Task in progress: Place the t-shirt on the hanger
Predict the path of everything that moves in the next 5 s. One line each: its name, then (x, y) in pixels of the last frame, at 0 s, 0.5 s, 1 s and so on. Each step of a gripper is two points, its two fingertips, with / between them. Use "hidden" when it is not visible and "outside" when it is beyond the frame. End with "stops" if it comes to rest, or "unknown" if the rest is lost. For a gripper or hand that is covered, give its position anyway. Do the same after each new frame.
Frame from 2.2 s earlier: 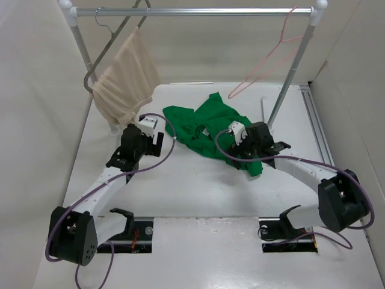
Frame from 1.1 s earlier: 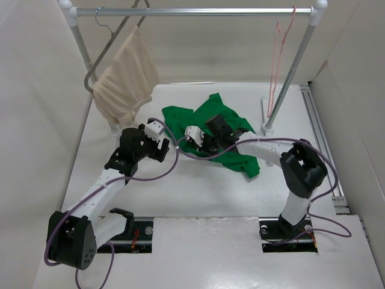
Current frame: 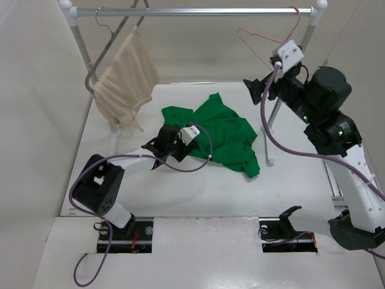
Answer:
pink wire hanger: (279, 54) (276, 52) (279, 51) (278, 56) (277, 59) (273, 64) (255, 87) (236, 110) (240, 124) (238, 135) (234, 134)
robot's left gripper: (176, 140)/(185, 150) (179, 144)/(180, 145) (180, 141)/(181, 142) (181, 144)/(182, 145) (182, 144)/(182, 145) (182, 144)/(182, 144) (179, 142)/(183, 146) (182, 144)/(188, 151) (181, 142)/(183, 144) (177, 130)/(178, 131) (176, 137)/(177, 137)
robot's right gripper: (244, 78)/(269, 58) (277, 68)/(307, 55) (284, 58)/(309, 44) (287, 56)/(292, 53) (282, 67)/(293, 58) (287, 67)/(287, 67) (273, 45)/(273, 45) (246, 108)/(246, 107) (252, 122)/(252, 121) (252, 140)/(252, 140) (249, 143)/(249, 143)

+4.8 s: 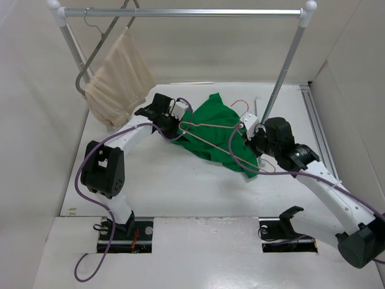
green t-shirt: (217, 134) (217, 134) (216, 134) (215, 134) (215, 134) (214, 133) (214, 132) (213, 133) (212, 134) (210, 135) (206, 135)
pink wire hanger: (229, 138) (244, 128) (236, 143) (228, 154) (227, 149) (225, 143) (220, 134) (216, 135) (212, 141) (208, 144) (203, 137)
robot's left gripper: (176, 136)/(177, 137) (176, 135)/(177, 136) (179, 135)/(180, 135) (180, 133)/(181, 133) (180, 135)/(181, 135) (184, 132)/(184, 132) (196, 126)/(196, 127) (194, 127)/(196, 134) (174, 112)/(176, 134) (186, 128)/(183, 143) (183, 138)/(183, 139)
robot's right gripper: (244, 143)/(244, 143) (263, 137)/(263, 136) (248, 159)/(248, 158) (241, 159)/(241, 159) (244, 152)/(244, 152) (236, 145)/(236, 145) (232, 133)/(232, 133) (226, 131)/(226, 131) (216, 137)/(216, 137) (214, 142)/(214, 142) (206, 135)/(210, 128)

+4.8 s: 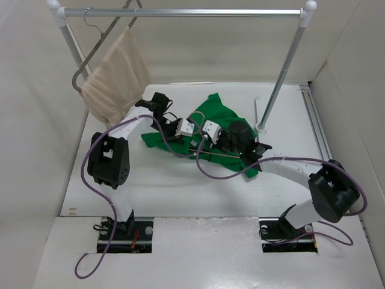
green t-shirt: (208, 135) (204, 135) (200, 135) (201, 135) (200, 137) (199, 136) (199, 136) (201, 138) (202, 138) (201, 136) (204, 139)
pink wire hanger: (205, 143) (201, 131) (197, 119) (196, 118) (197, 130) (197, 130) (197, 128) (198, 130) (195, 129) (194, 126) (198, 132)
robot's left gripper: (184, 143)/(184, 144) (181, 132)/(181, 133) (184, 133)/(185, 134) (184, 133)/(185, 133) (178, 140)/(179, 141) (173, 130)/(174, 131) (172, 127)/(172, 128) (169, 127)/(170, 128) (168, 128)/(168, 129) (166, 120)/(166, 121) (167, 125)/(167, 126)
robot's right gripper: (211, 139)/(211, 139) (213, 131)/(227, 114) (204, 146)/(215, 135) (195, 156)/(200, 152) (232, 139)/(232, 139) (249, 139)/(249, 139) (251, 139)/(251, 139) (252, 139)/(252, 139) (239, 139)/(239, 139) (249, 140)/(249, 140) (251, 139)/(251, 139)

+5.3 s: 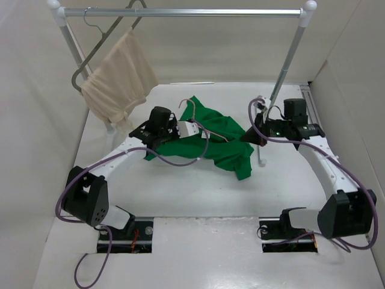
green t-shirt: (205, 139) (206, 140) (206, 140) (219, 141) (247, 112) (253, 108) (259, 104) (265, 100) stops
pink wire hanger: (200, 134) (207, 134) (210, 135) (228, 128) (257, 83) (265, 72) (272, 62) (279, 53) stops
robot's left gripper: (173, 129)/(173, 130) (186, 140)/(186, 141) (186, 138)/(186, 139) (175, 121)/(178, 129) (169, 99)/(179, 117) (163, 104)/(176, 123) (161, 111)/(176, 128) (162, 111)/(176, 128) (159, 115)/(174, 131) (157, 138)/(173, 150) (155, 140)/(171, 152)
robot's right gripper: (240, 138)/(240, 138) (220, 136)/(223, 124) (214, 136)/(214, 136) (235, 132)/(235, 132) (264, 87)/(264, 87) (274, 63)/(274, 63) (297, 55)/(298, 55) (276, 67)/(299, 59) (289, 96)/(321, 83) (235, 166)/(249, 152) (241, 164)/(257, 154)

